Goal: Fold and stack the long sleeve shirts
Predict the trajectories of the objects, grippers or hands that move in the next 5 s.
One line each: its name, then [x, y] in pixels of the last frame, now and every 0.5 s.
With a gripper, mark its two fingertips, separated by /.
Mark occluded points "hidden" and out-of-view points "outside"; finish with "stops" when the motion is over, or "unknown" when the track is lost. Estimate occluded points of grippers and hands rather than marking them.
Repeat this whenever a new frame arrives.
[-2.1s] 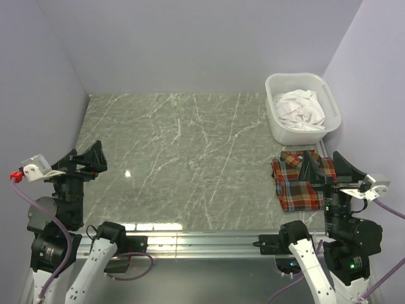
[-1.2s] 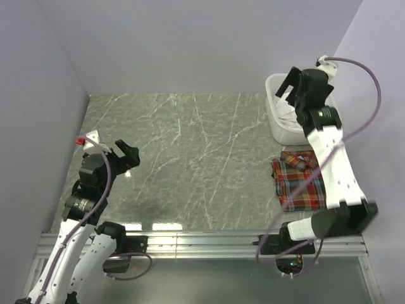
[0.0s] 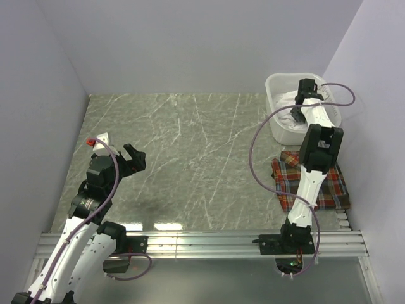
white long sleeve shirt: [300, 111] [282, 84] [230, 87] [169, 136] [157, 162] [157, 162] [157, 162] [153, 160] [150, 159] stops
robot's left gripper: [123, 158]/[144, 153] [123, 158]/[143, 153] [120, 158]/[141, 152] [114, 158]/[135, 150] [110, 161]/[130, 151] [133, 151]/[151, 142] [153, 148]/[161, 143] [157, 126]/[157, 126] [137, 101]/[137, 101] [104, 108]/[104, 108] [96, 112]/[96, 112]
robot's right gripper: [298, 120]/[298, 120] [303, 32]/[303, 32] outside [131, 88]/[148, 75] [182, 134]/[197, 127] [199, 149]/[211, 148] [200, 157]/[211, 156] [197, 155]/[208, 152] [193, 157]/[205, 153] [186, 174]/[197, 170] [177, 191]/[186, 186]

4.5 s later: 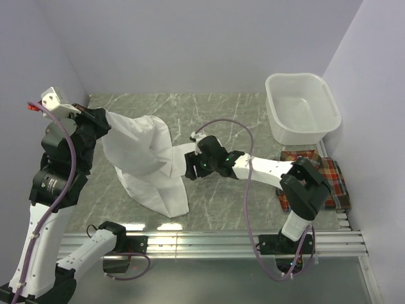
white long sleeve shirt: [149, 160] [150, 161] [151, 162] [173, 152] [193, 144] [190, 152] [188, 160] [180, 167] [176, 169] stops
robot's left gripper: [103, 108]/[103, 108] [96, 112]/[96, 112] [103, 112]/[103, 112] [136, 71]/[136, 71] [127, 113]/[127, 113] [134, 176]/[143, 171] [155, 170]/[164, 163] [119, 176]/[141, 166] [117, 169]/[139, 160] [121, 158]/[137, 147] [128, 167]/[139, 159]
robot's right gripper: [186, 176]/[196, 171] [177, 192]/[186, 186] [183, 187]/[183, 187] [233, 152]/[233, 152] [241, 162]/[241, 162] [232, 158]/[244, 158] [203, 170]/[213, 164] [204, 169]/[215, 163] [192, 175]/[202, 167] [206, 170]/[219, 164] [216, 165]/[231, 161]

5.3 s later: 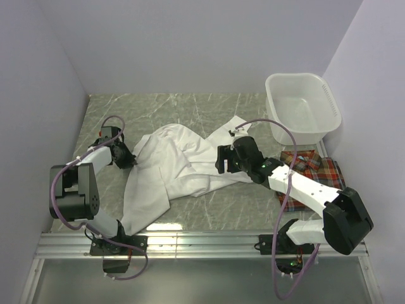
white long sleeve shirt: [175, 170] [172, 163] [167, 163] [168, 163] [165, 152] [166, 159] [166, 165] [166, 165] [165, 167] [164, 169] [173, 166]
robot's left gripper: [135, 164]/[136, 163] [123, 137]/[123, 137] [115, 154]/[115, 154] [118, 143]/[118, 143] [123, 116]/[126, 114] [102, 151]/[117, 137] [109, 168]/[122, 157] [118, 162]/[118, 162] [104, 162]/[104, 162] [97, 165]/[97, 165] [98, 163]/[98, 163]
robot's right gripper: [216, 164]/[232, 161] [216, 168]/[229, 164] [208, 186]/[212, 183] [214, 183]/[214, 183] [214, 195]/[214, 195] [205, 215]/[212, 208] [204, 191]/[212, 185] [212, 179]/[220, 176] [209, 170]/[216, 168] [211, 166]/[211, 166] [245, 171]/[245, 171]

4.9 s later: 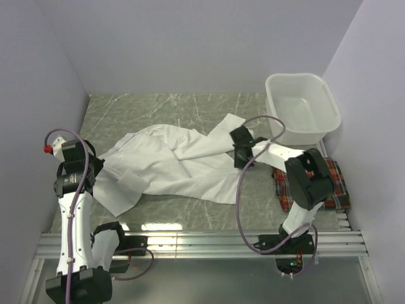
white long sleeve shirt: [172, 165] [180, 172] [179, 174] [179, 174] [179, 174] [178, 172] [172, 159] [170, 158] [170, 158] [171, 158] [180, 157]
robot's left gripper: [97, 163]/[97, 163] [102, 178]/[103, 176] [114, 152]/[130, 140] [145, 129]/[162, 127] [154, 130]/[164, 130] [158, 129]/[158, 129] [134, 104]/[134, 104] [115, 116]/[131, 109] [120, 150]/[136, 139] [130, 185]/[146, 174] [129, 187]/[143, 175]
robot's right gripper: [240, 167]/[240, 167] [250, 180]/[250, 180] [230, 165]/[241, 165] [218, 172]/[230, 169] [215, 176]/[228, 172] [216, 180]/[230, 177] [215, 180]/[228, 178] [216, 180]/[229, 178] [211, 142]/[222, 143] [200, 145]/[209, 147] [219, 134]/[228, 140]

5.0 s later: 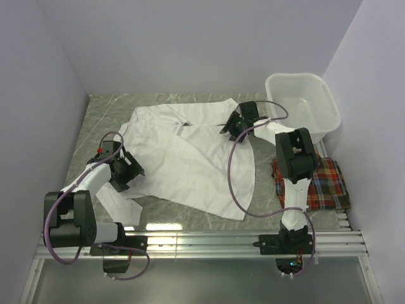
robot's left gripper: [129, 187]/[143, 175] [132, 193]/[146, 179] [122, 177]/[137, 163] [129, 170]/[144, 159] [124, 180]/[135, 166] [119, 192]/[130, 174] [141, 131]/[157, 122] [148, 130]/[164, 123] [138, 122]/[152, 112] [134, 123]/[149, 112] [130, 153]/[148, 142]
robot's right gripper: [221, 133]/[230, 139] [237, 134]/[246, 140] [233, 138]/[244, 142] [221, 157]/[232, 158] [221, 155]/[232, 157] [226, 149]/[237, 151] [193, 165]/[206, 161] [192, 199]/[203, 191] [195, 202]/[206, 192] [201, 191]/[212, 182] [225, 133]/[235, 133]

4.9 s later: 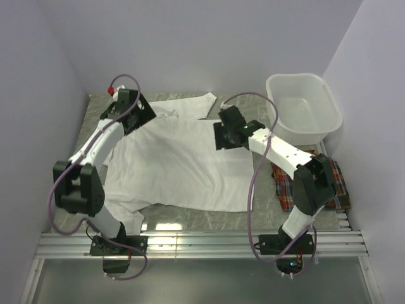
white long sleeve shirt: [175, 158] [175, 158] [176, 158] [177, 157] [177, 156] [177, 156] [177, 156] [177, 156] [174, 149] stops
robot's left gripper: [134, 128]/[151, 117] [119, 171]/[139, 160] [120, 175]/[139, 164] [119, 174]/[139, 164] [119, 175]/[139, 165] [119, 176]/[138, 166] [122, 170]/[140, 159] [131, 152]/[148, 143] [128, 147]/[144, 138] [121, 147]/[137, 135] [101, 195]/[115, 177]
robot's right gripper: [217, 147]/[229, 145] [220, 133]/[229, 134] [218, 133]/[227, 134] [226, 125]/[234, 127] [232, 122]/[241, 125] [221, 132]/[231, 133] [233, 156]/[245, 158] [235, 154]/[247, 157] [232, 140]/[243, 143] [238, 140]/[251, 143] [248, 171]/[260, 176]

